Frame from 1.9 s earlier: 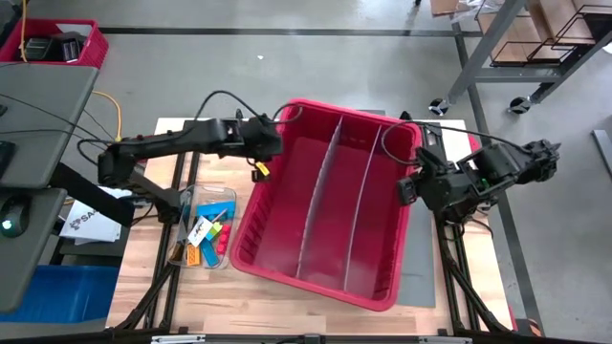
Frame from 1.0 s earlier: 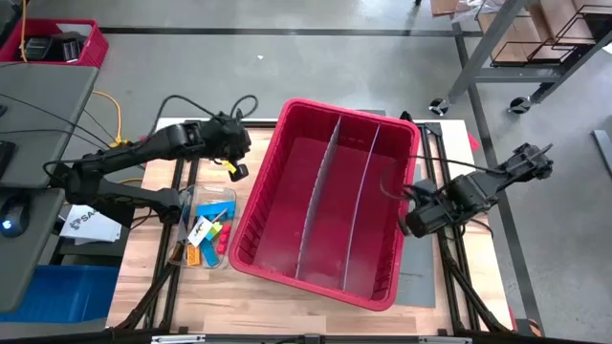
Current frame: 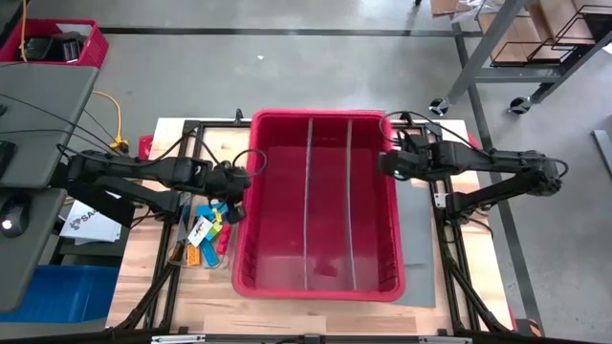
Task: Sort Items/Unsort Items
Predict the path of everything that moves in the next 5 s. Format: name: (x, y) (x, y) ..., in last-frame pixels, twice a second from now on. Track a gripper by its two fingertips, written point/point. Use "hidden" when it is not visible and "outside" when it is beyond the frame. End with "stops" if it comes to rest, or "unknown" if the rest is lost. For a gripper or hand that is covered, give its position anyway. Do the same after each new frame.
red plastic bin with dividers: (320, 205) (320, 217) (318, 220) (306, 223) (295, 226) (298, 226) (303, 226) (308, 226) stops
gray slotted divider sheet: (402, 245) (405, 244) (405, 244) (405, 244) (405, 244) (403, 244) (398, 246) (393, 247) (389, 249) (387, 250) (376, 253)
gray divider sheet: (394, 212) (387, 211) (384, 212) (379, 218) (375, 225) (374, 225) (373, 226) (371, 227) (369, 228) (365, 228) (362, 228)
robot's left gripper: (248, 196)/(248, 196) (230, 171)/(230, 171) (228, 143)/(228, 143) (240, 134)/(240, 134) (232, 145)/(232, 145) (221, 167)/(221, 167) (223, 191)/(223, 191) (227, 213)/(227, 213) (226, 231)/(226, 231) (219, 237)/(219, 237) (219, 239)/(219, 239)
robot's right gripper: (390, 164)/(390, 164) (392, 169)/(392, 169) (409, 240)/(409, 240) (384, 278)/(384, 278) (428, 247)/(428, 247) (410, 252)/(416, 250) (413, 244)/(423, 242) (406, 248)/(416, 247) (383, 247)/(390, 246) (389, 263)/(396, 262) (384, 272)/(392, 271)

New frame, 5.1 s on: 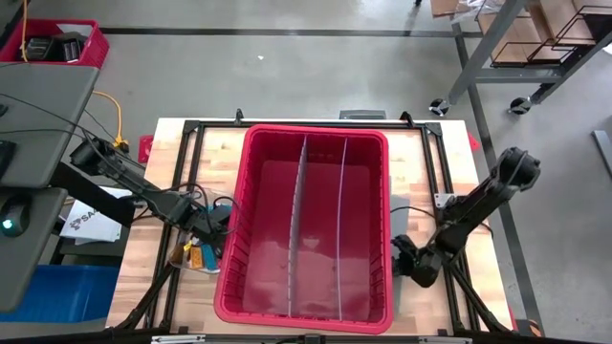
red plastic bin with dividers: (308, 227) (308, 227) (310, 226) (310, 226) (311, 226) (314, 226) (314, 226) (314, 226) (305, 204) (298, 183) (299, 183)
robot's left gripper: (220, 240)/(220, 240) (223, 243)/(223, 243) (222, 242)/(222, 242) (222, 237)/(222, 237) (234, 224)/(234, 224) (229, 210)/(229, 210) (220, 170)/(220, 170) (233, 180)/(233, 180) (238, 185)/(238, 185) (243, 181)/(243, 181) (260, 221)/(260, 221)
robot's right gripper: (380, 273)/(387, 273) (369, 270)/(373, 270) (375, 266)/(375, 266) (389, 262)/(389, 262) (398, 264)/(398, 264) (407, 259)/(407, 259) (420, 264)/(420, 264) outside (365, 282)/(365, 282) (354, 278)/(354, 278) (398, 321)/(398, 321)

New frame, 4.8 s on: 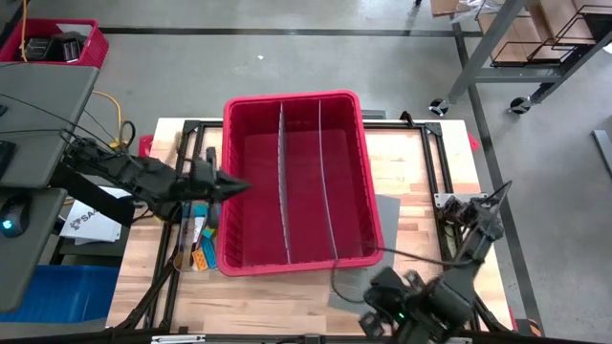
gray slotted divider sheet: (365, 254) (365, 254) (366, 254) (371, 258) (383, 269) (387, 273) (387, 273) (387, 273) (380, 275) (374, 277) (372, 285)
robot's left gripper: (254, 187)/(254, 187) (249, 261)/(249, 261) (232, 225)/(232, 225) (237, 222)/(237, 222) (240, 232)/(240, 232) (242, 240)/(242, 240) (246, 234)/(246, 234) (251, 232)/(251, 232) stops
robot's right gripper: (375, 304)/(375, 304) (380, 327)/(380, 327) (365, 279)/(365, 279) (388, 299)/(388, 299) (393, 319)/(393, 319) (397, 318)/(397, 318) (437, 300)/(437, 300) (428, 311)/(428, 311) (413, 319)/(413, 319) (406, 342)/(406, 342) (372, 302)/(372, 302)

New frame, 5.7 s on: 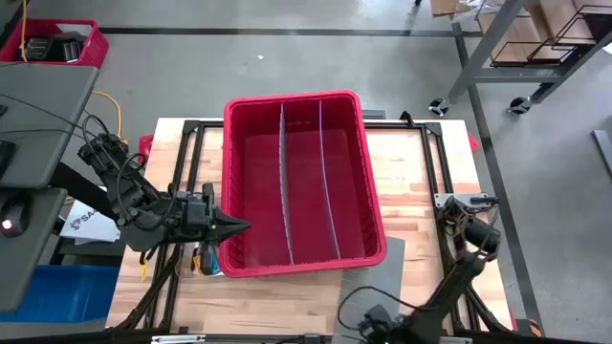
gray slotted divider sheet: (369, 299) (369, 299) (369, 299) (370, 300) (371, 301) (383, 295) (405, 282) (394, 288) (384, 294) (382, 300) (390, 305)
robot's left gripper: (252, 224)/(252, 224) (252, 225)/(252, 225) (253, 224)/(253, 224) (254, 227)/(254, 227) (252, 227)/(252, 227) (253, 223)/(253, 223) (253, 221)/(253, 221) (251, 227)/(251, 227) (257, 215)/(257, 215) (254, 254)/(254, 254) (269, 300)/(269, 300)
robot's right gripper: outside outside outside outside outside outside (436, 338)/(436, 338) (425, 334)/(425, 334) (392, 312)/(392, 312) (384, 304)/(394, 299) outside

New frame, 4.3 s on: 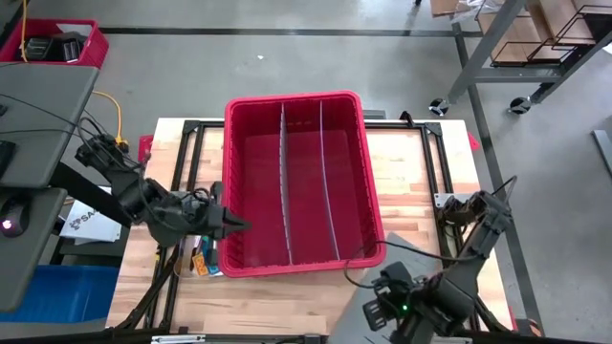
gray slotted divider sheet: (379, 297) (386, 302) (394, 308) (394, 308) (394, 308) (394, 308) (394, 308) (389, 305) (385, 303) stops
robot's left gripper: (253, 227)/(253, 227) (255, 283)/(255, 283) (287, 317)/(287, 317) (279, 267)/(279, 267) (293, 312)/(293, 312) (311, 329)/(311, 329) (299, 322)/(299, 322) (295, 320)/(295, 320) (298, 307)/(298, 307) stops
robot's right gripper: (378, 303)/(382, 300) outside/(417, 342) outside outside outside outside outside outside outside outside outside

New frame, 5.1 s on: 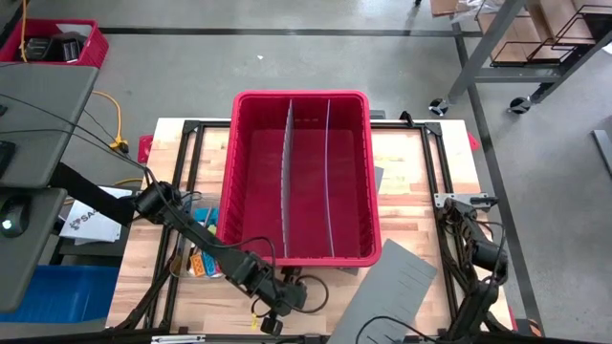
red plastic bin with dividers: (300, 179) (300, 179) (300, 179) (300, 179) (300, 179) (300, 176) (300, 166) (300, 174) (300, 179) stops
gray slotted divider sheet: (381, 302) (380, 301) (379, 301) (377, 300) (373, 300) (376, 300) (385, 284) (381, 285) (391, 283) (386, 277) (376, 269)
robot's left gripper: (299, 309)/(299, 309) (298, 310)/(298, 310) (298, 310)/(298, 310) (297, 311)/(297, 311) (296, 310)/(296, 310) (297, 304)/(297, 304) (300, 262)/(300, 262) (297, 300)/(297, 300) (287, 330)/(287, 330) (257, 342)/(257, 342) (224, 279)/(224, 279)
robot's right gripper: outside outside outside outside outside outside outside outside outside outside (385, 309)/(385, 309)

